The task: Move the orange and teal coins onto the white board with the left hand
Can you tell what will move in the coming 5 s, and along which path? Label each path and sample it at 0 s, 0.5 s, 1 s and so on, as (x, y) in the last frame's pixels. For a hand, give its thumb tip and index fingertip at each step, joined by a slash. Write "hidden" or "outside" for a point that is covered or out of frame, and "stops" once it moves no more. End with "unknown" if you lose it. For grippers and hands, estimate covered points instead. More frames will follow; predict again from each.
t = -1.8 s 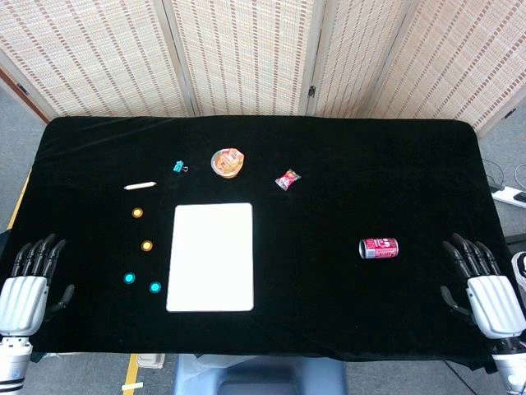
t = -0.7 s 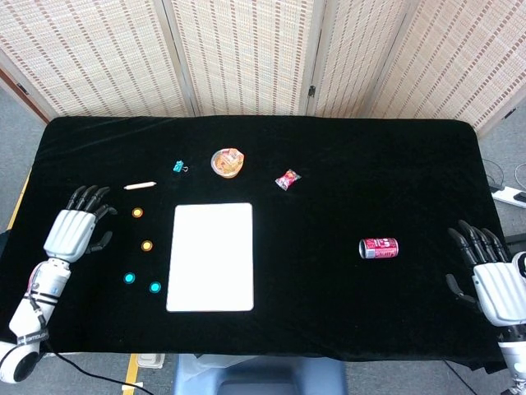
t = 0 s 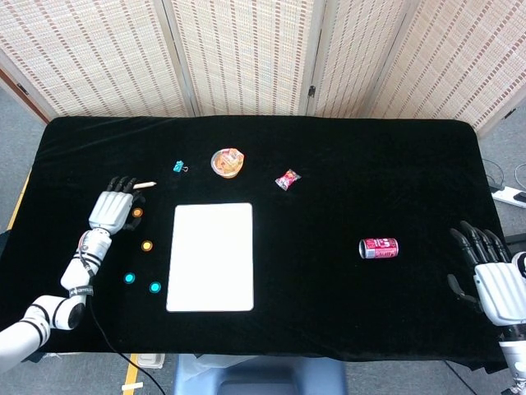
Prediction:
orange coin: (137, 212) (137, 212) (137, 212) (137, 212) (137, 213) (143, 211) (173, 225) (188, 236) (193, 240) stops
left robot hand: (139, 219)/(144, 202) (139, 221)/(141, 206) (136, 219)/(138, 206) (138, 219)/(139, 206) (136, 219)/(138, 207) (141, 218)/(143, 205) (171, 231)/(175, 218) (189, 247)/(199, 224) (177, 254)/(188, 232) (155, 253)/(162, 236) (148, 252)/(153, 238)

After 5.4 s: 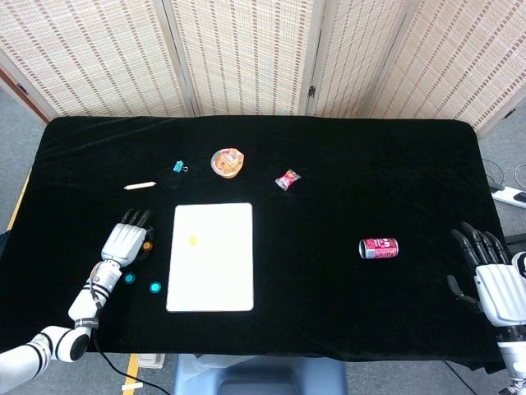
orange coin: (147, 245) (147, 245) (171, 240) (194, 237) (208, 239) stops
left robot hand: (148, 252)/(151, 239) (148, 252)/(152, 239) (171, 247)/(175, 234) (194, 244)/(200, 231) (208, 246)/(214, 234) (211, 247)/(220, 231) (184, 253)/(193, 236) (147, 266)/(154, 251) (131, 278)/(137, 263) (127, 283)/(132, 269) (127, 285)/(132, 271)
right robot hand: (450, 276)/(451, 230) (450, 276)/(454, 230) (453, 276)/(456, 230) (455, 275)/(458, 229) (457, 275)/(461, 229) (459, 275)/(463, 229) (455, 275)/(458, 229) (448, 274)/(450, 228) stops

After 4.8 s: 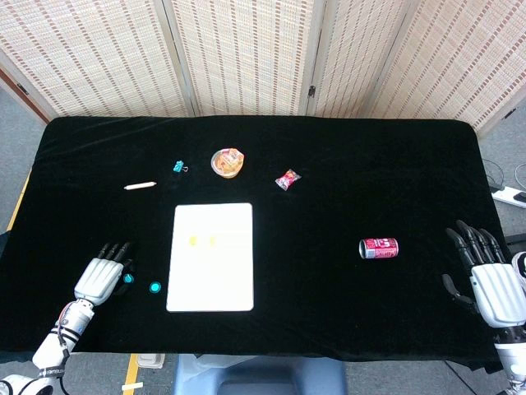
teal coin: (128, 278) (131, 278) (131, 277) (145, 269) (187, 256) (201, 255) (196, 261) (194, 265) stops
left robot hand: (127, 285)/(131, 271) (128, 286)/(133, 272) (130, 285)/(135, 271) (143, 276)/(148, 263) (185, 263)/(193, 249) (198, 261)/(206, 249) (194, 268)/(202, 255) (191, 270)/(203, 253) (160, 278)/(170, 260) (148, 292)/(156, 275) (150, 296)/(159, 279)

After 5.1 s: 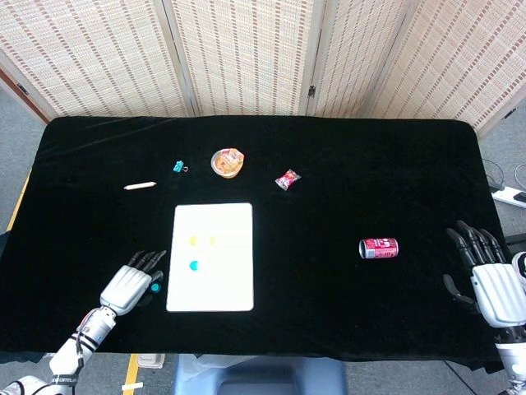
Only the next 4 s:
teal coin: (155, 287) (155, 287) (154, 286) (175, 270) (205, 266) (212, 266) stops
left robot hand: (151, 296)/(160, 280) (153, 295)/(160, 281) (154, 293)/(160, 279) (174, 278)/(181, 264) (203, 273)/(212, 261) (210, 273)/(219, 261) (209, 272)/(224, 252) (165, 251)/(175, 216) (84, 261)/(78, 221)
right robot hand: (445, 276)/(447, 229) (445, 275)/(446, 229) (445, 275)/(448, 229) (447, 274)/(449, 227) (449, 273)/(451, 227) (449, 274)/(452, 228) (451, 274)/(454, 228) (455, 273)/(458, 227) (453, 276)/(454, 229)

